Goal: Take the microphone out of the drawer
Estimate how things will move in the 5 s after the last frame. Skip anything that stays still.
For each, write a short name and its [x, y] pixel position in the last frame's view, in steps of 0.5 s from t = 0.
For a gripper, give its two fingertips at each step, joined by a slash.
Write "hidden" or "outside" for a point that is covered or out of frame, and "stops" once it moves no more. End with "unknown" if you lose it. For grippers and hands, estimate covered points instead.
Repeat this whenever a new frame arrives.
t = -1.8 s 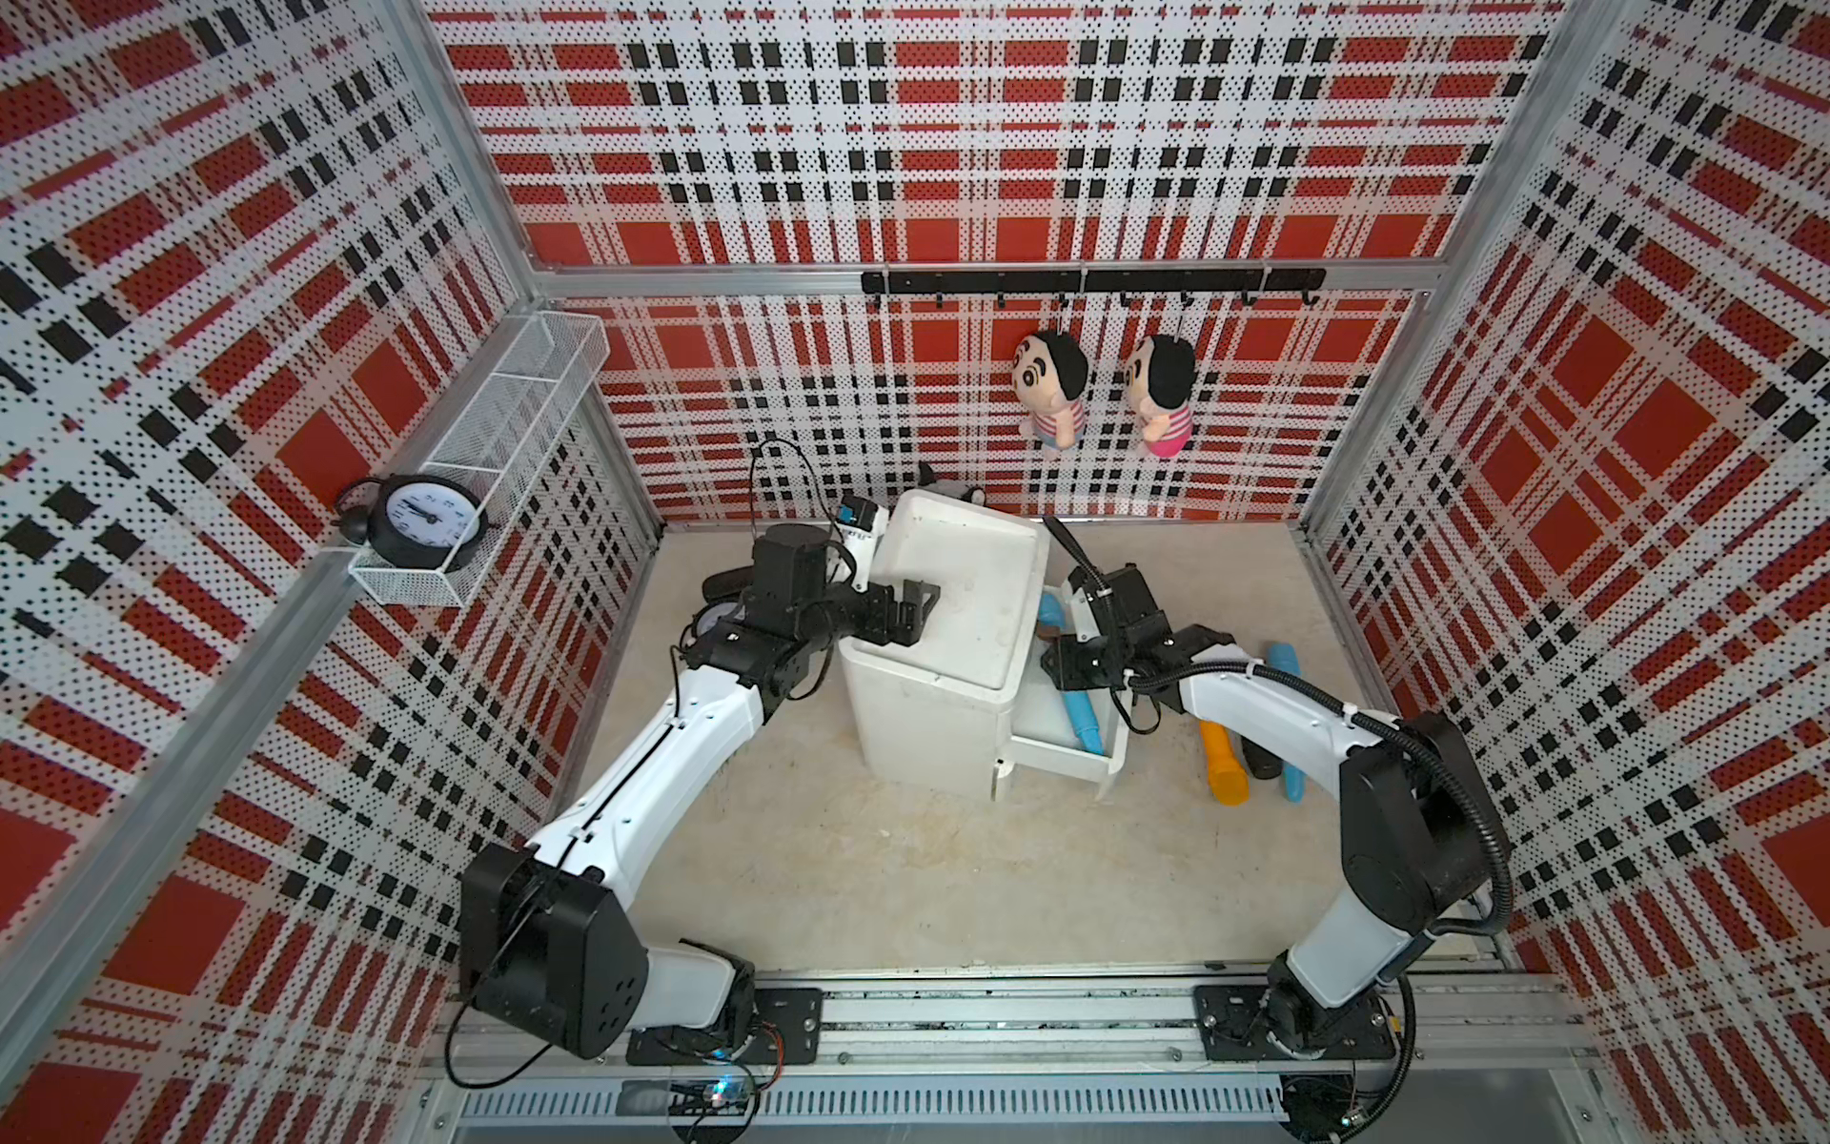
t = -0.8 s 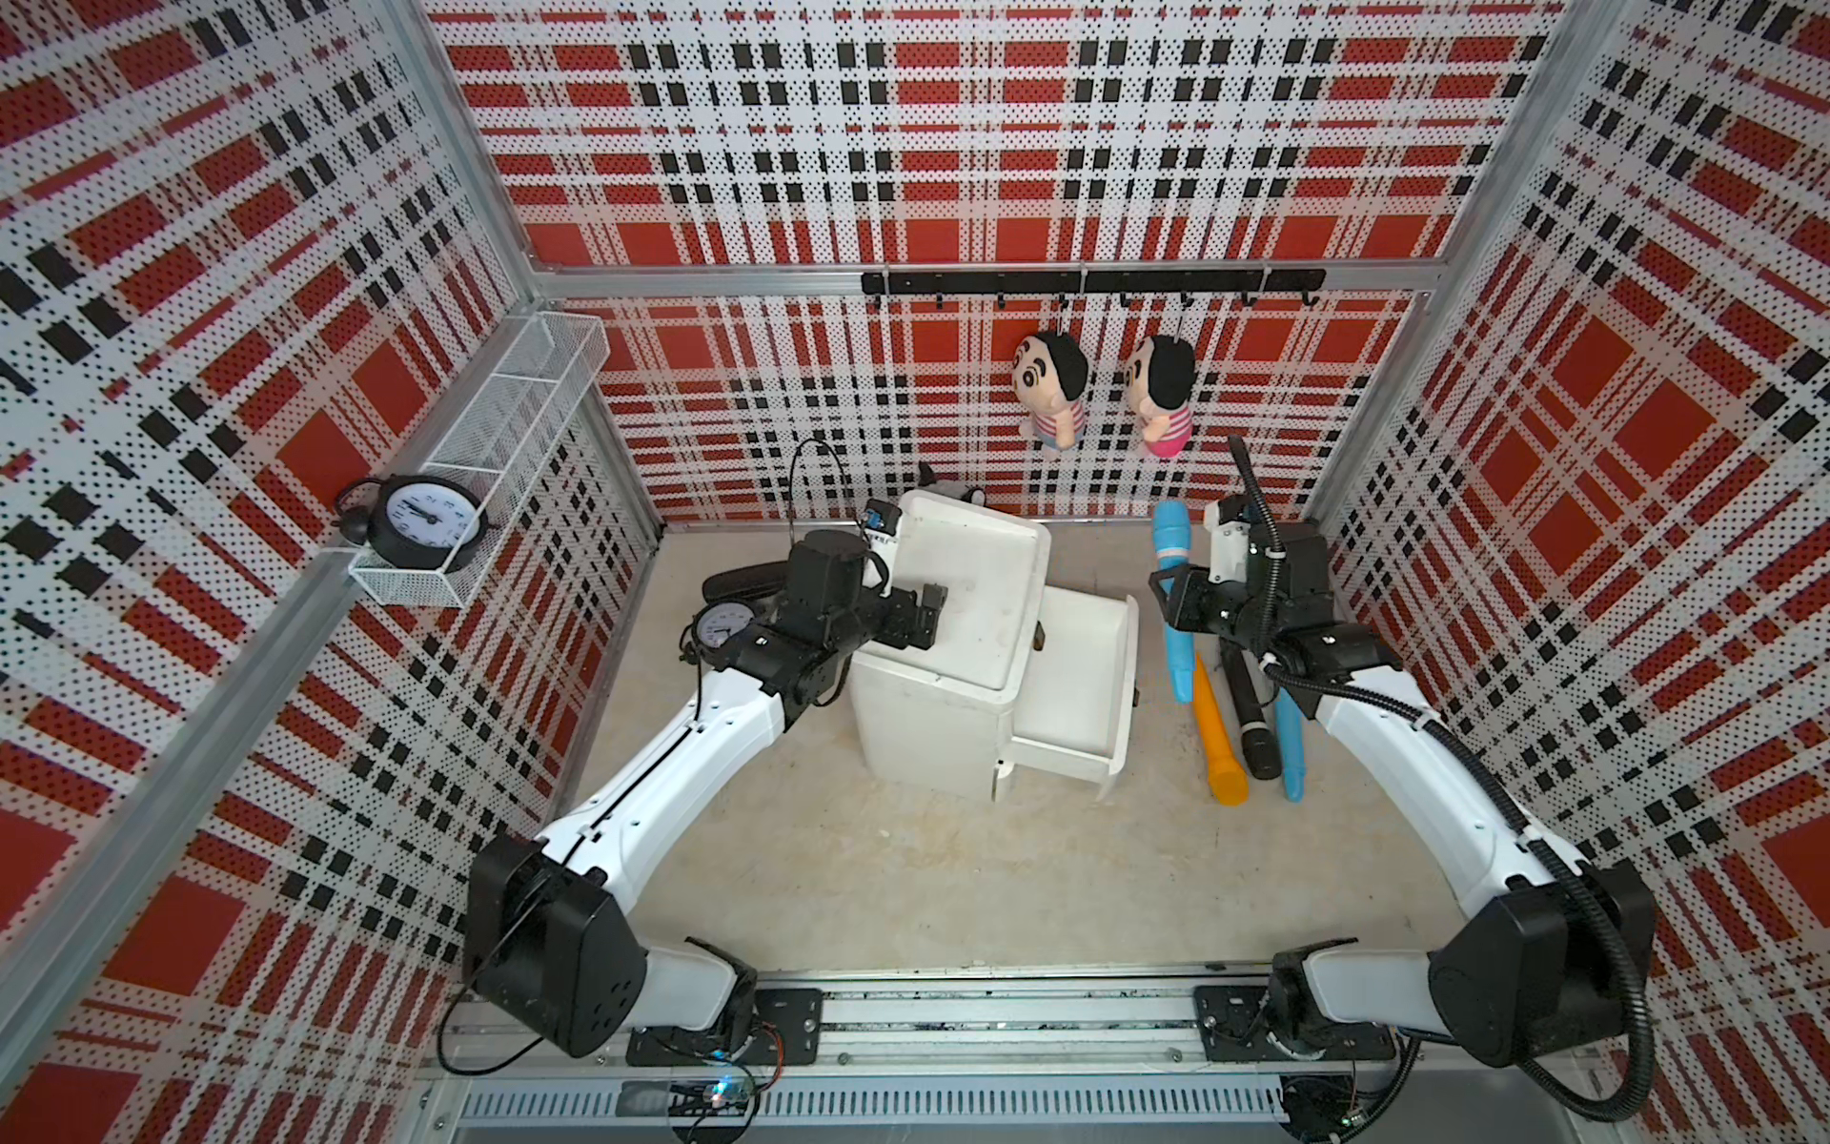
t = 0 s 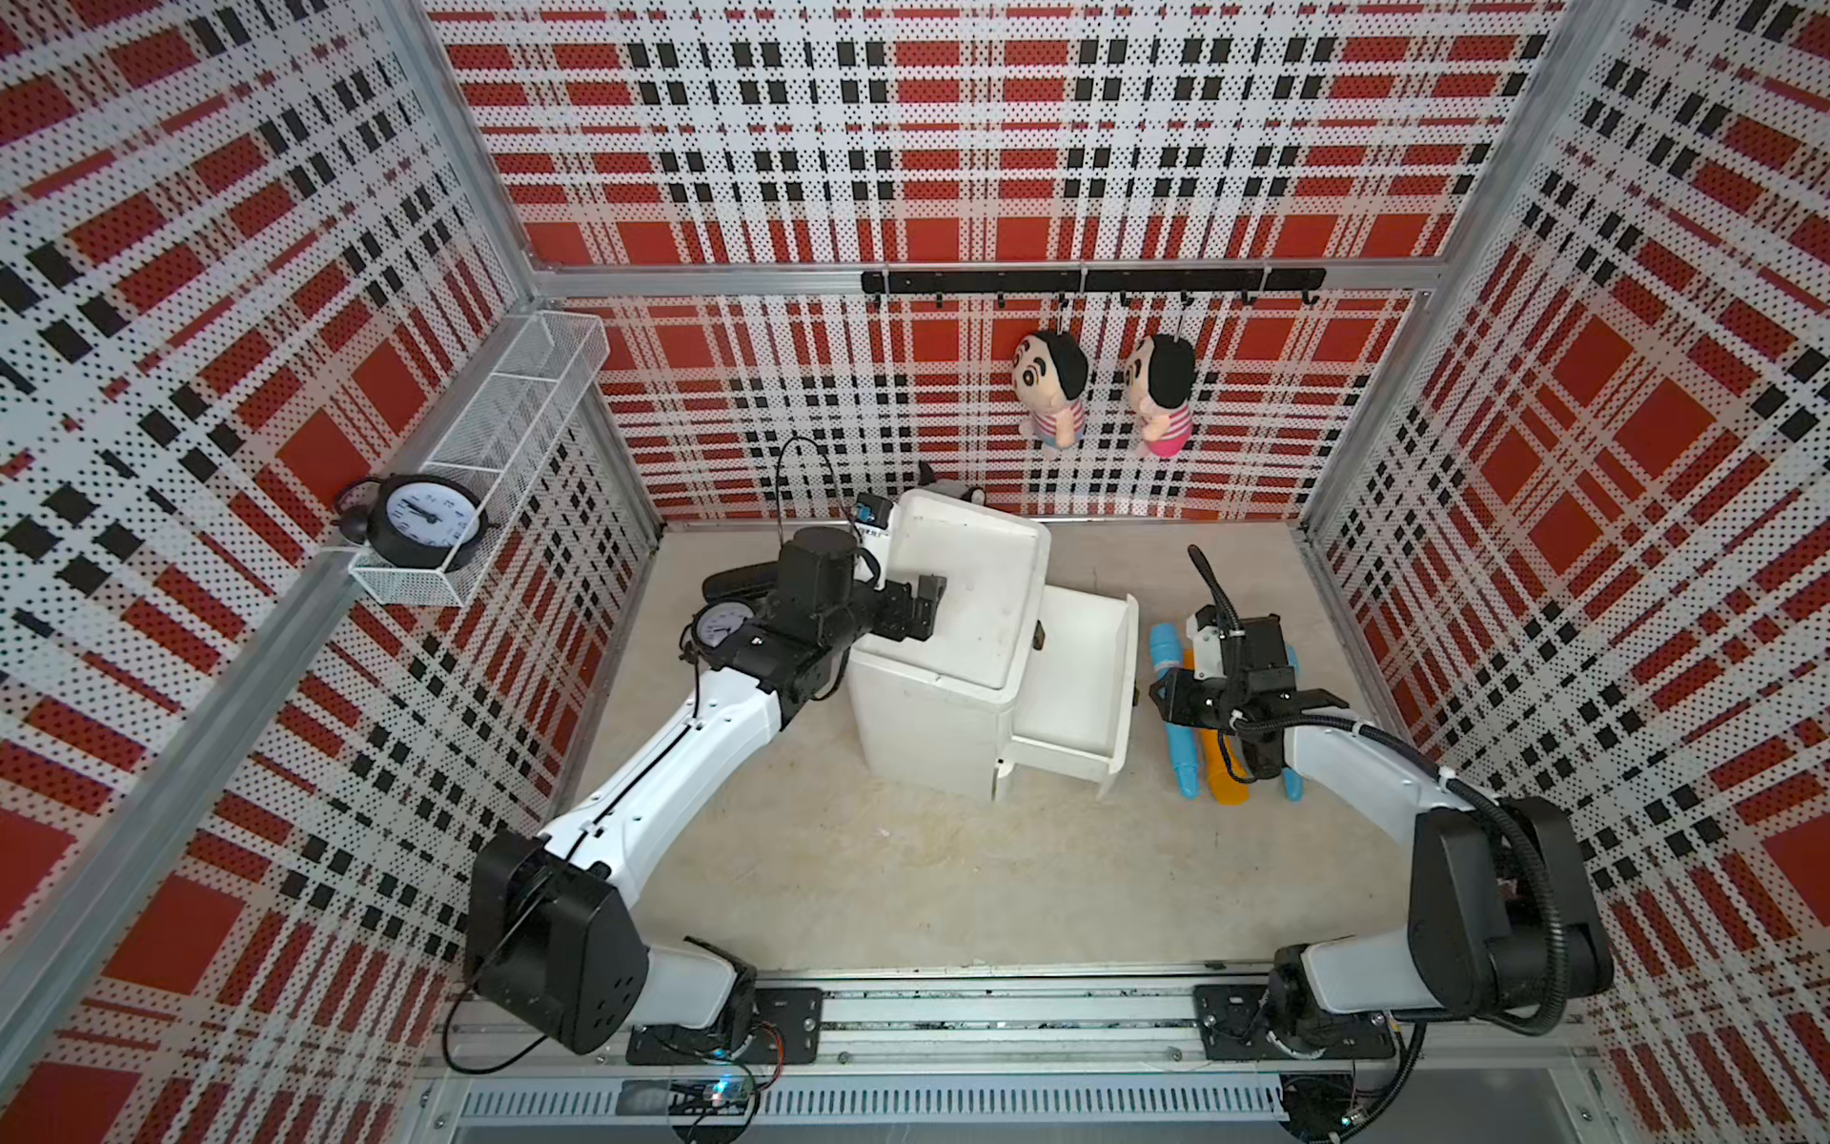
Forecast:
blue microphone: [1175, 709] [1176, 727] [1183, 734] stops
white drawer cabinet: [946, 643] [946, 643] [946, 643] [945, 644] [936, 645] [928, 646] [926, 646] [924, 646] [914, 641] stops
white drawer with brown handle: [1067, 684] [1067, 684] [1067, 684] [1065, 684] [1057, 689] [1048, 694] [1047, 695] [1040, 690] [1025, 685] [1006, 690] [984, 690]
robot's left gripper: [875, 566]/[944, 584] [866, 563]/[934, 579] [866, 565]/[934, 581] [866, 565]/[933, 581] [856, 561]/[922, 575] [842, 558]/[907, 572] stops
robot's right gripper: [1153, 691]/[1175, 695] [1155, 714]/[1178, 717] [1165, 719]/[1189, 722] [1169, 728]/[1195, 731] [1167, 722]/[1202, 725] [1154, 672]/[1211, 675] [1124, 682]/[1189, 681] [1110, 687]/[1175, 685] [1083, 695]/[1149, 690] [1071, 722]/[1137, 717] [1044, 737]/[1109, 729]

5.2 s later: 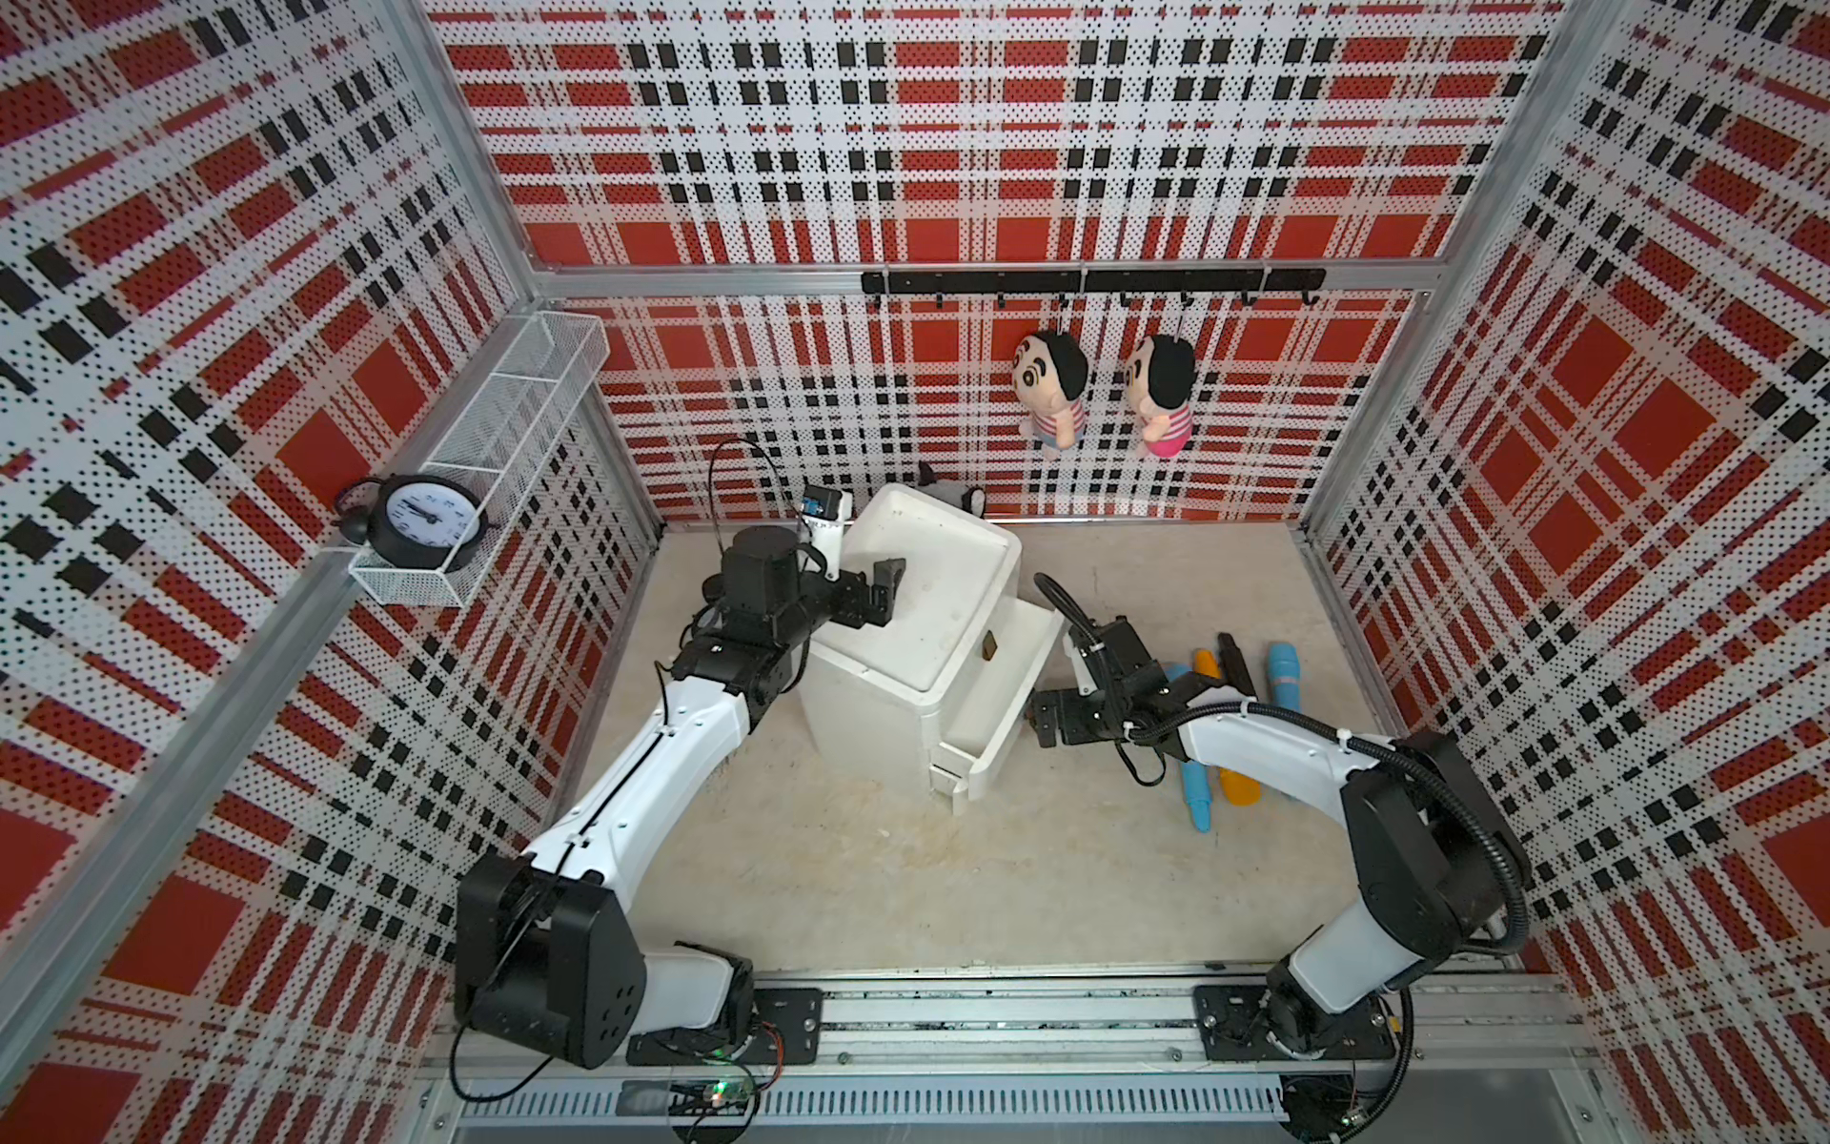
glittery silver microphone: hidden hidden hidden hidden [983, 709] [1009, 722] [1032, 729] stops
white drawer with brown handle: [975, 686] [949, 674] [940, 670] stops
white drawer with brown handle: [935, 701] [938, 704] [938, 704] [938, 704] [956, 709] [1022, 731] [1038, 738] [1038, 738] [1038, 738] [1036, 737] [1026, 730]
robot's right gripper: [1030, 720]/[1094, 712] [1003, 696]/[1064, 685] [1004, 699]/[1066, 694] [1006, 696]/[1069, 700] [1024, 702]/[1088, 705] [1075, 720]/[1142, 726] [1090, 725]/[1159, 727] [1072, 687]/[1141, 682] [1018, 712]/[1078, 700] [1013, 717]/[1065, 708] [1012, 708]/[1055, 701]

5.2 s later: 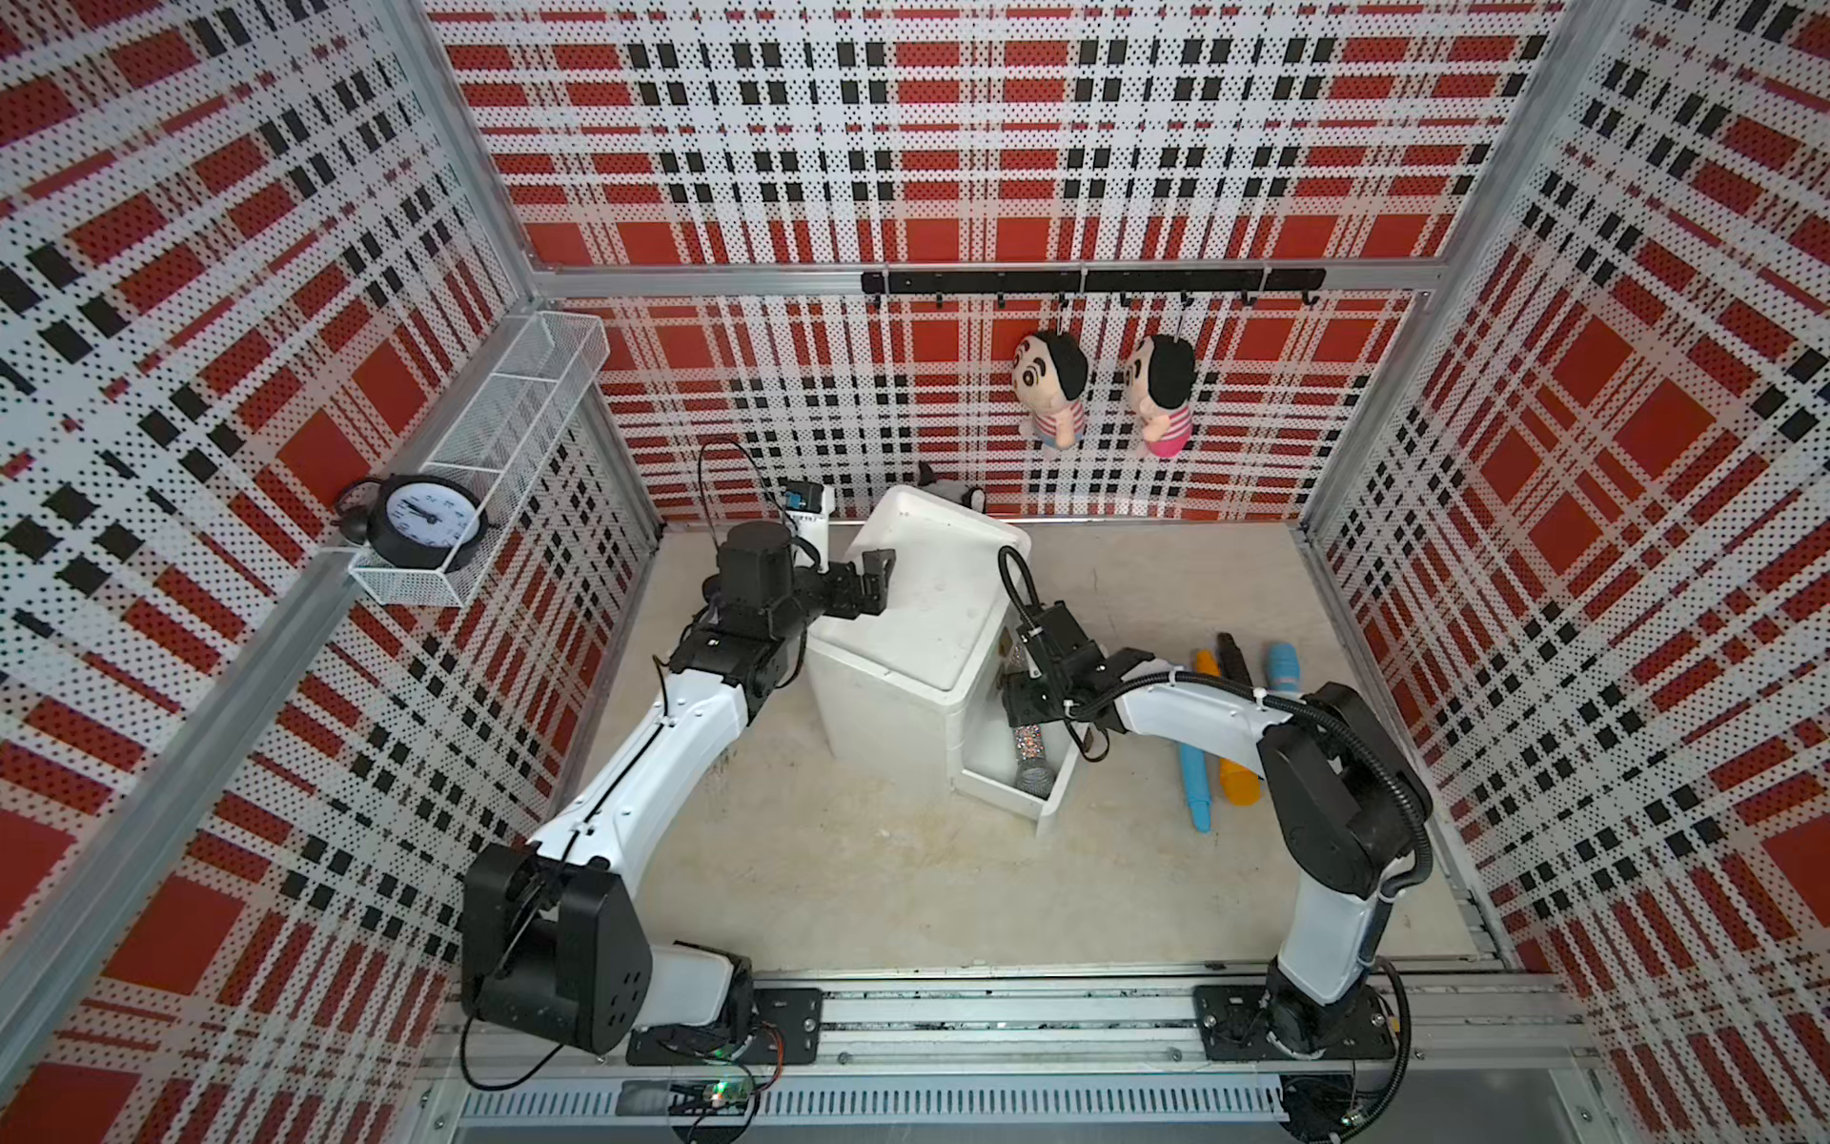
glittery silver microphone: [1024, 715] [1013, 698] [1009, 691] [1009, 689] [1009, 689] [1009, 689] [1011, 689] [1016, 689] [1025, 681] [1047, 651] [1076, 632]
robot's right gripper: [1003, 702]/[1043, 695] [986, 688]/[1023, 682] [987, 689]/[1021, 682] [986, 691]/[1023, 685] [992, 693]/[1017, 689] [991, 693]/[1017, 690] [995, 692]/[1020, 689] [1000, 689]/[1025, 688] [1012, 676]/[1037, 677] [1026, 644]/[1052, 648] [1075, 593]/[1098, 599]

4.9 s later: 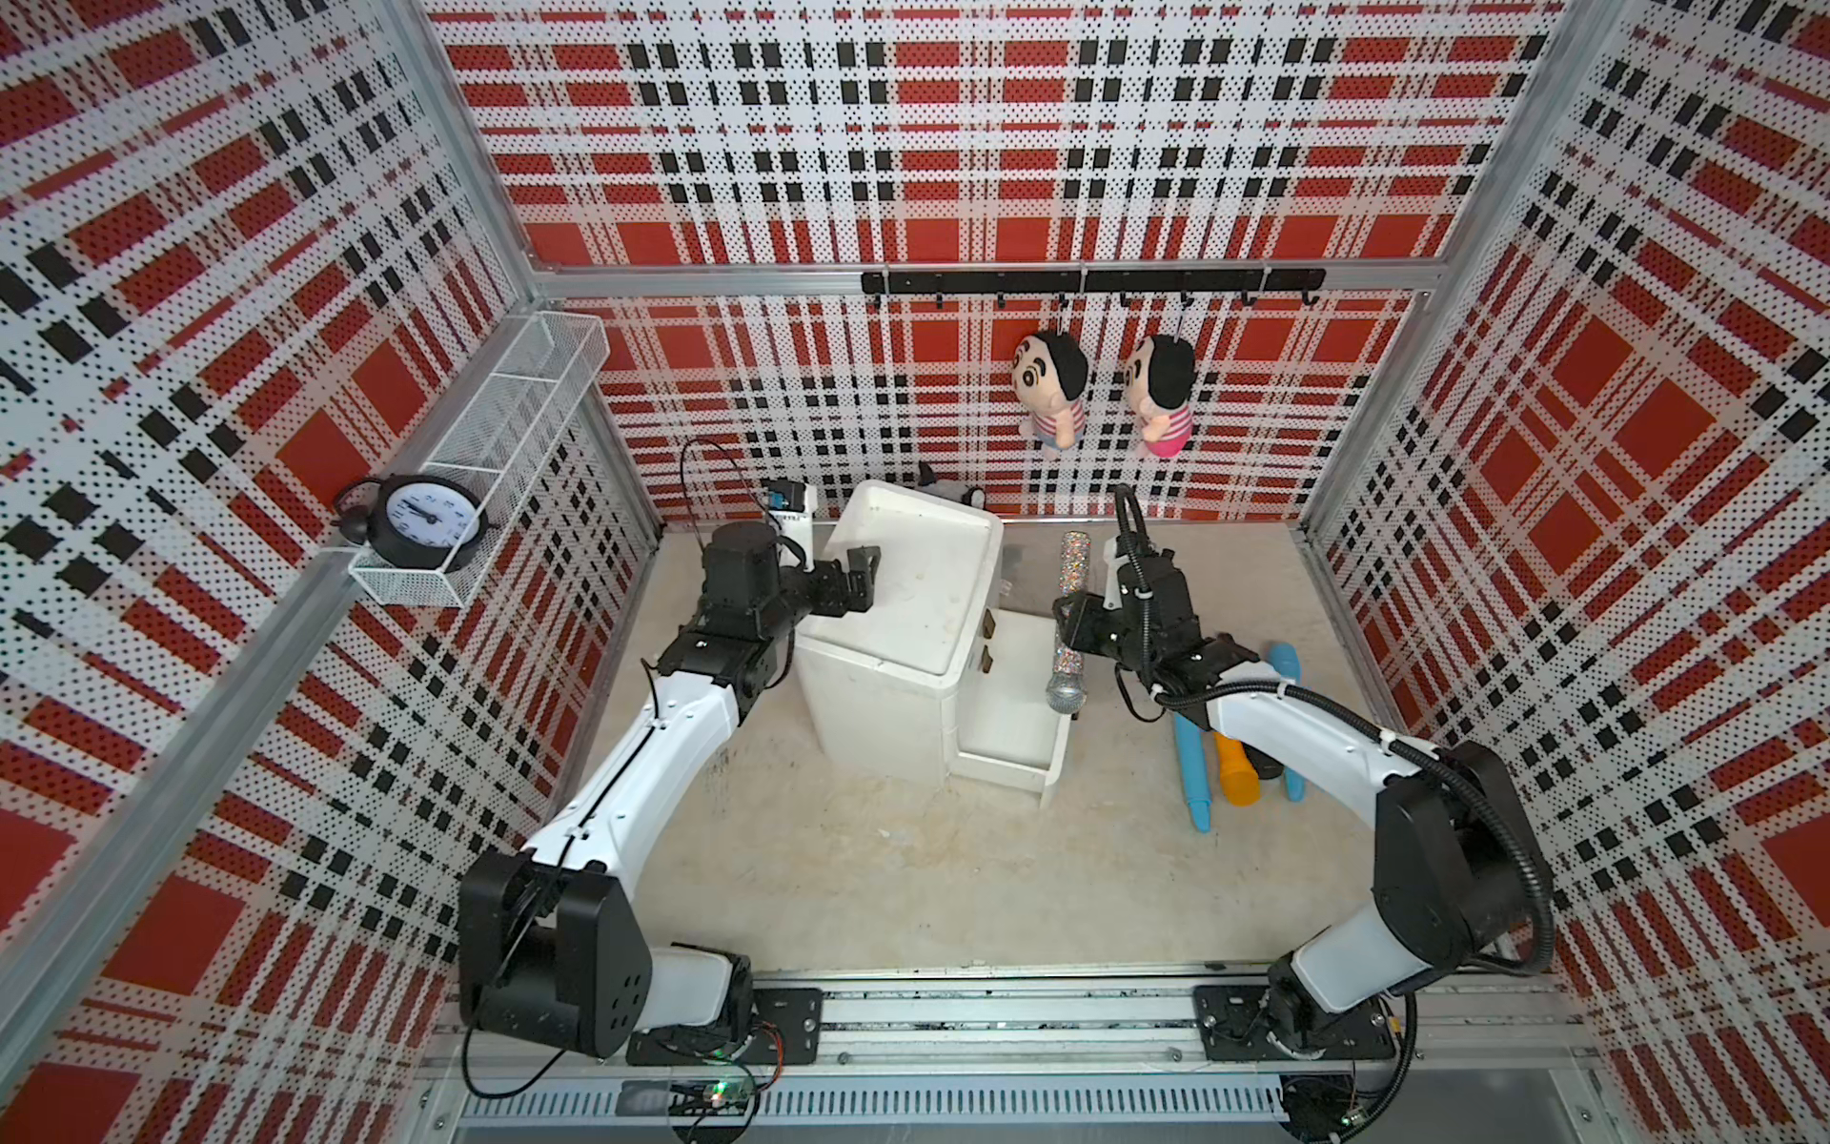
glittery silver microphone: [1069, 621] [1093, 665] [1116, 709] [1140, 737] [1159, 740] stops
robot's right gripper: [1059, 604]/[1082, 610] [1104, 633]/[1129, 638] [1100, 708]/[1125, 713] [1128, 727]/[1155, 730] [1148, 731]/[1176, 732] [1148, 731]/[1176, 730] [1153, 733]/[1182, 732] [1149, 721]/[1185, 719] [1139, 717]/[1193, 713] [1113, 711]/[1183, 704] [1089, 700]/[1159, 695]

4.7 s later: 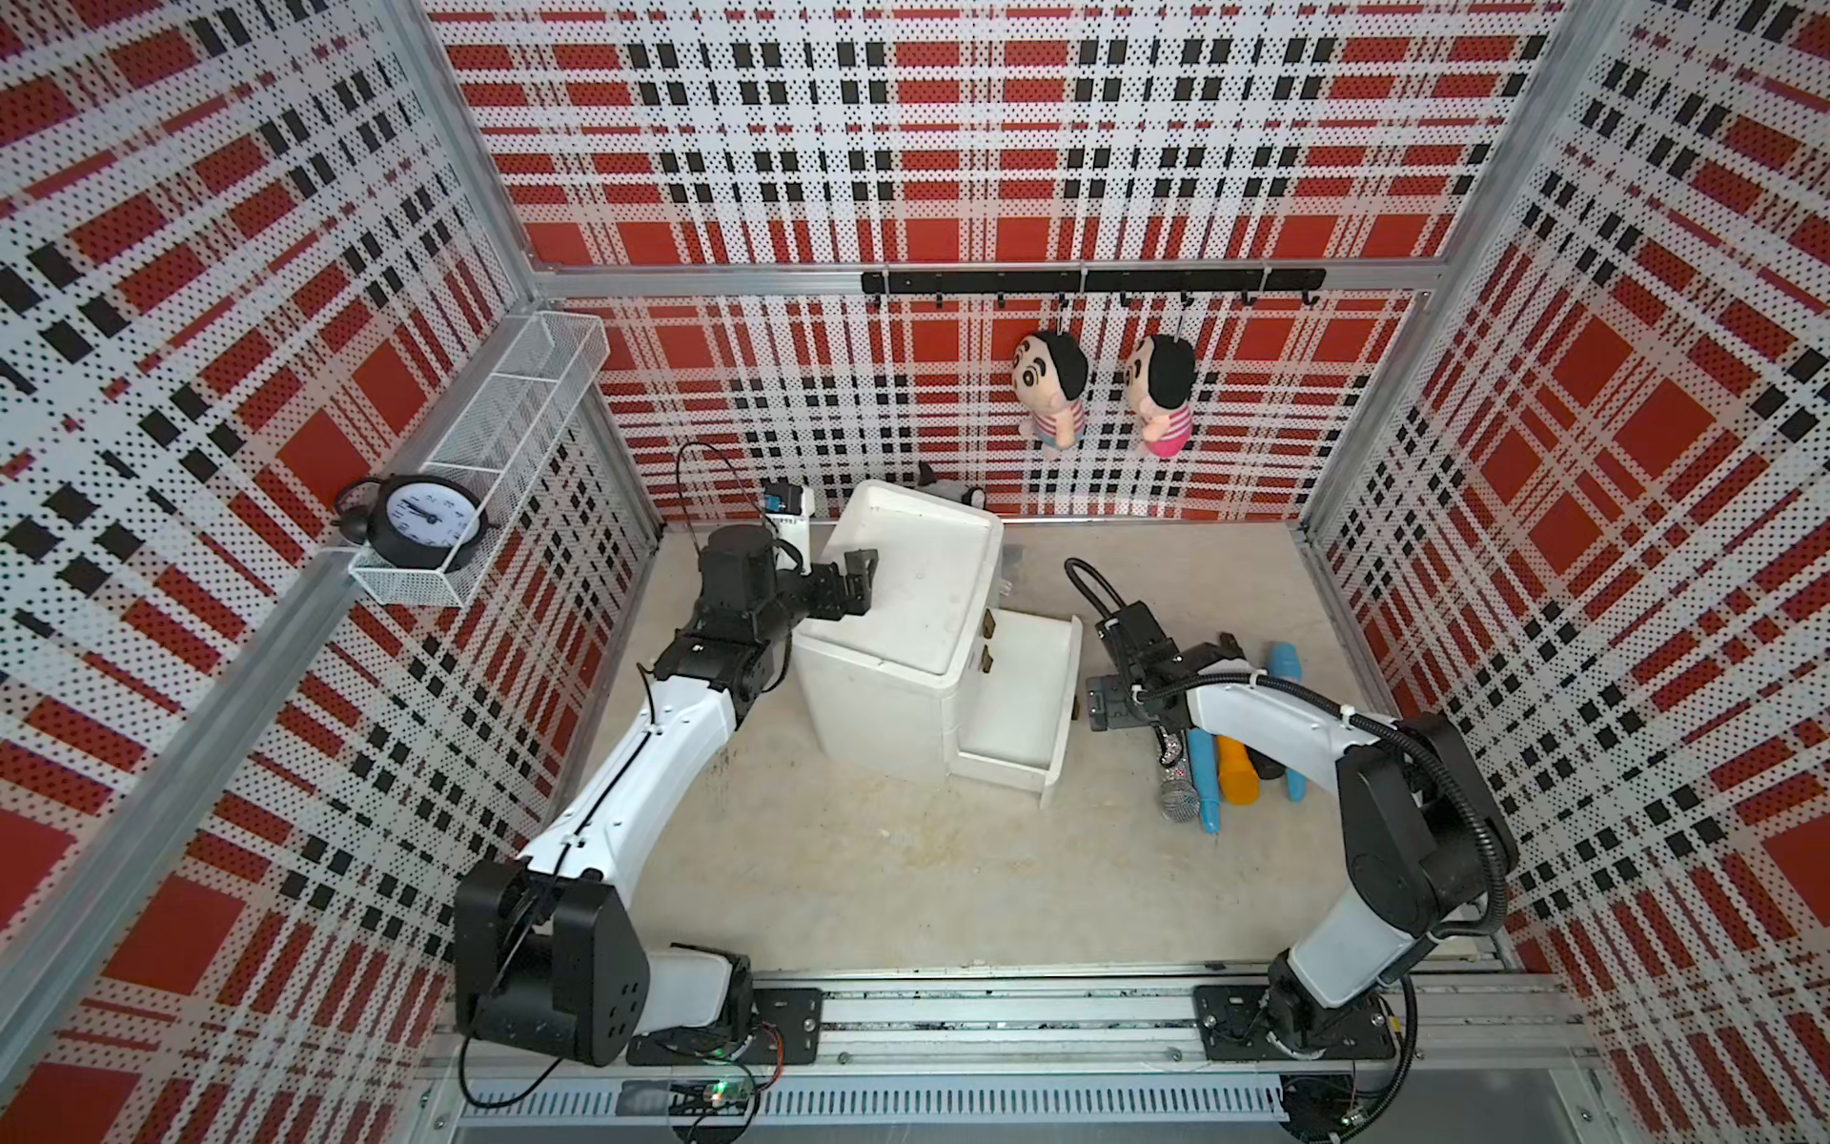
white drawer with brown handle: [1012, 701] [1012, 701] [1004, 701] [987, 700] [969, 696] [948, 692] [934, 689] stops
robot's right gripper: [1102, 706]/[1173, 700] [1082, 696]/[1151, 692] [1067, 692]/[1134, 689] [1050, 694]/[1114, 691] [1030, 693]/[1093, 690] [1012, 690]/[1072, 688] [998, 687]/[1057, 686] [990, 685]/[1047, 684] [984, 684]/[1041, 683] [985, 685]/[1043, 684] [1042, 670]/[1104, 672]

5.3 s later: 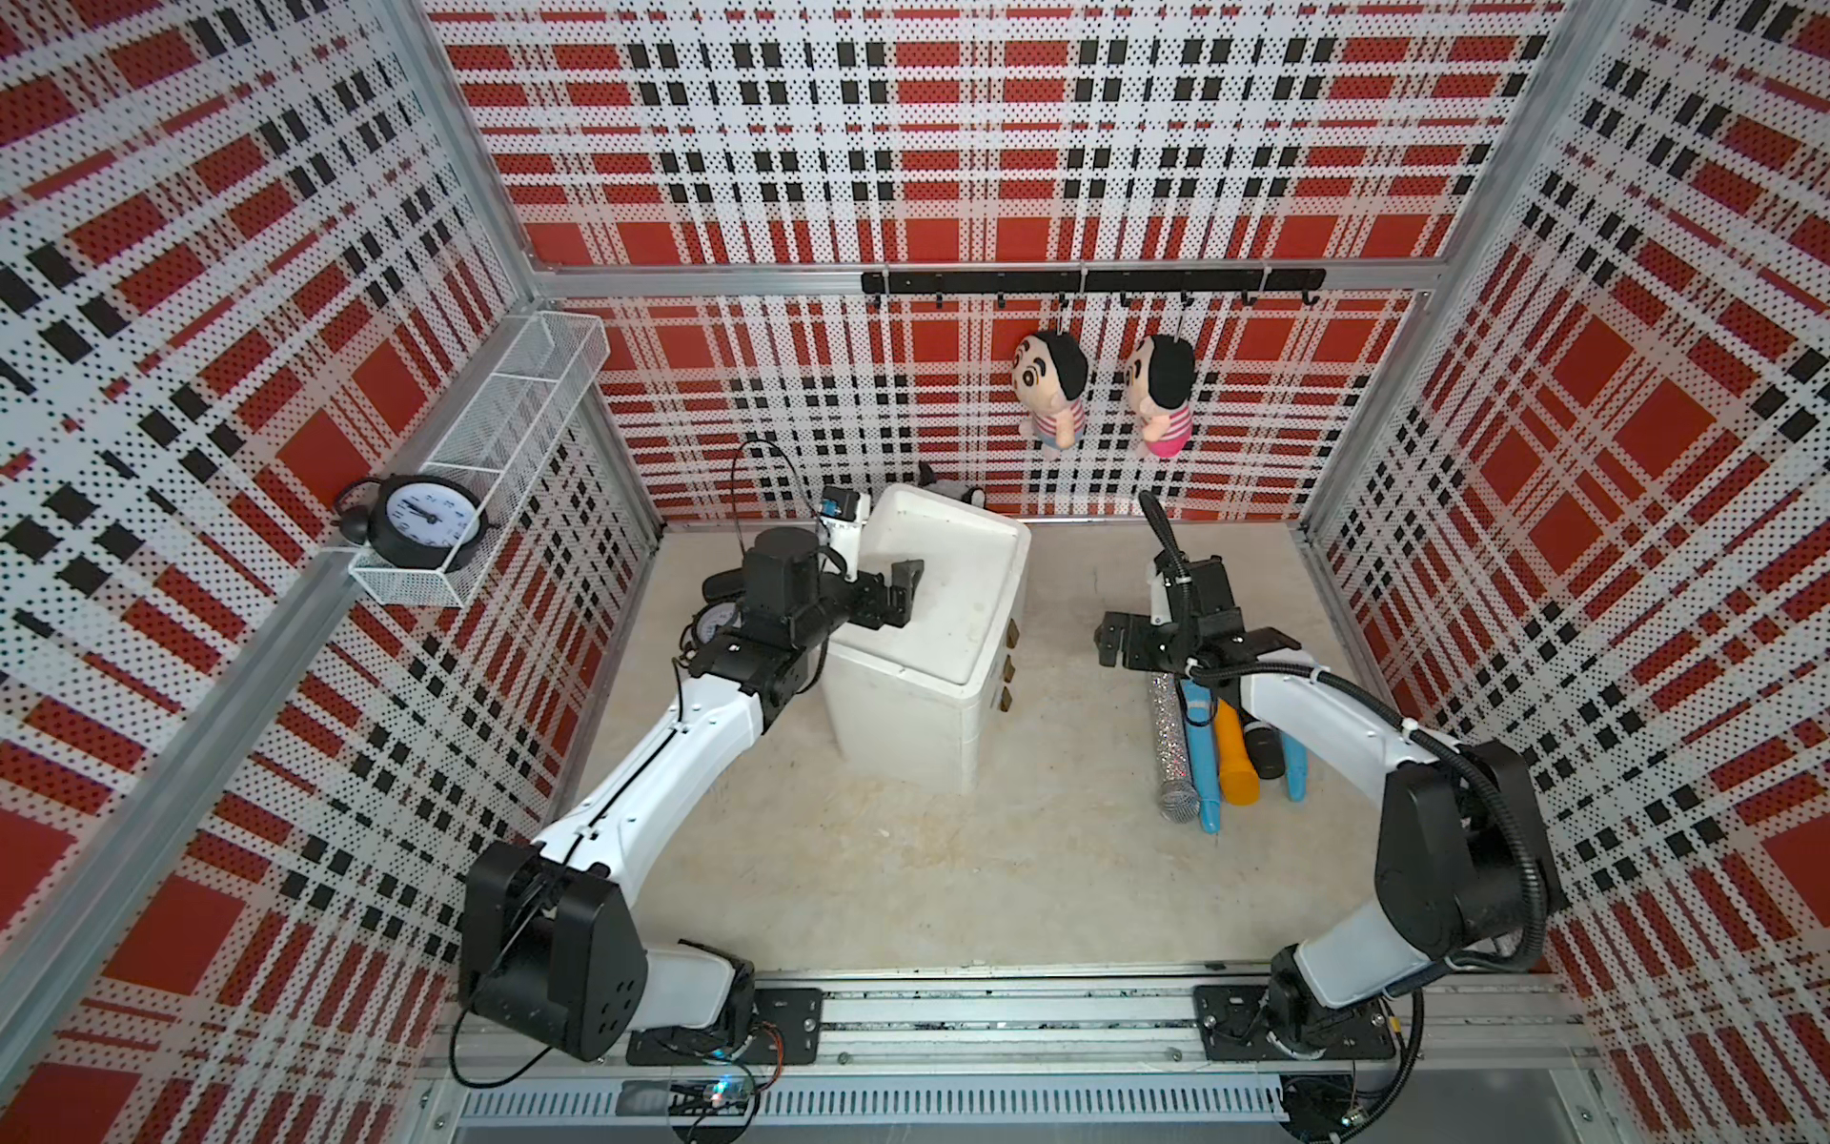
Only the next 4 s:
white drawer cabinet: [926, 638] [989, 669] stops
white drawer with brown handle: [938, 661] [998, 689] stops
white drawer with brown handle: [935, 689] [992, 715] stops
robot's left gripper: [857, 552]/[925, 568] [930, 576]/[995, 607] [879, 532]/[948, 550] [755, 530]/[825, 510] [699, 637]/[770, 614] [686, 700]/[758, 675] [691, 682]/[765, 662] stops
robot's right gripper: [1098, 635]/[1163, 642] [1188, 612]/[1258, 626] [1200, 621]/[1270, 632] [1198, 624]/[1269, 630] [1191, 641]/[1261, 641] [1183, 651]/[1252, 645] [1180, 681]/[1248, 673] [1177, 679]/[1245, 670] [1184, 666]/[1253, 660]

